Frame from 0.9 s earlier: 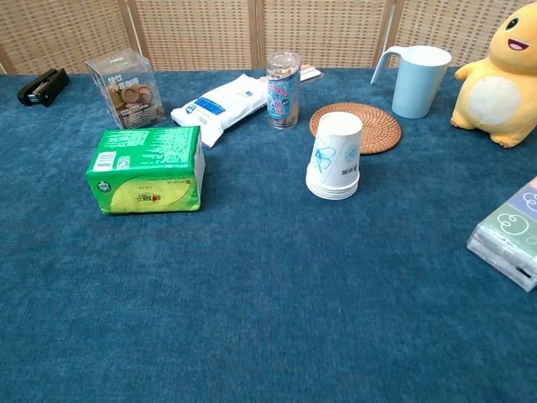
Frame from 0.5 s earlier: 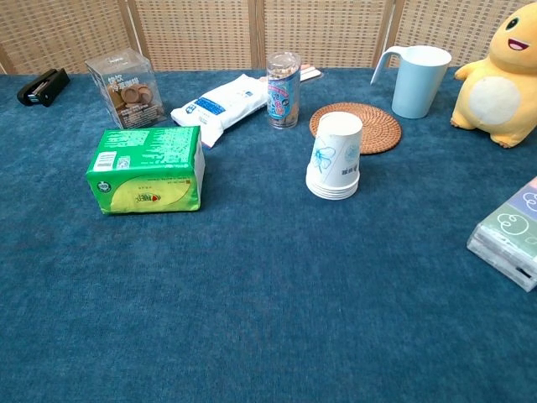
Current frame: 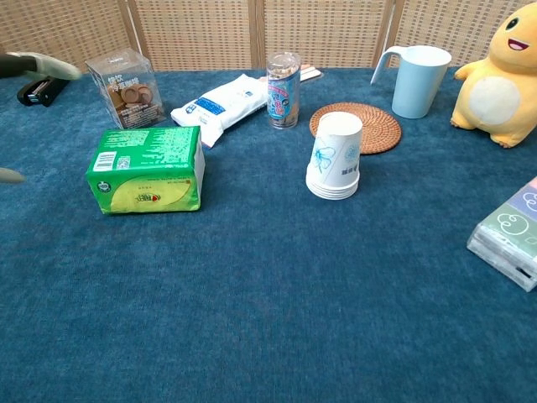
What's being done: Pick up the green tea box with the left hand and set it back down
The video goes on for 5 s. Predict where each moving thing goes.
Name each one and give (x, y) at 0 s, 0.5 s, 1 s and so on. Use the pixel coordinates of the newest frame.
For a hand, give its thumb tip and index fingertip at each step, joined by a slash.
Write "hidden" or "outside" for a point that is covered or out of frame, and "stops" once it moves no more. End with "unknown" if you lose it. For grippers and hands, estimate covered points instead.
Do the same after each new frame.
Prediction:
green and yellow soft box pack: (147, 170) (147, 170) (144, 172) (118, 188) (95, 229) (103, 209) (104, 207) (103, 210) (102, 210) (94, 207) (81, 203)
left robot hand: (23, 178)/(81, 75) (108, 189)/(157, 106) (122, 193)/(158, 130) (92, 200)/(134, 147) (60, 230)/(119, 190) (75, 184)/(130, 119) (51, 180)/(121, 95) (43, 223)/(124, 132) (51, 245)/(122, 162) (57, 228)/(97, 165) (36, 212)/(83, 160)

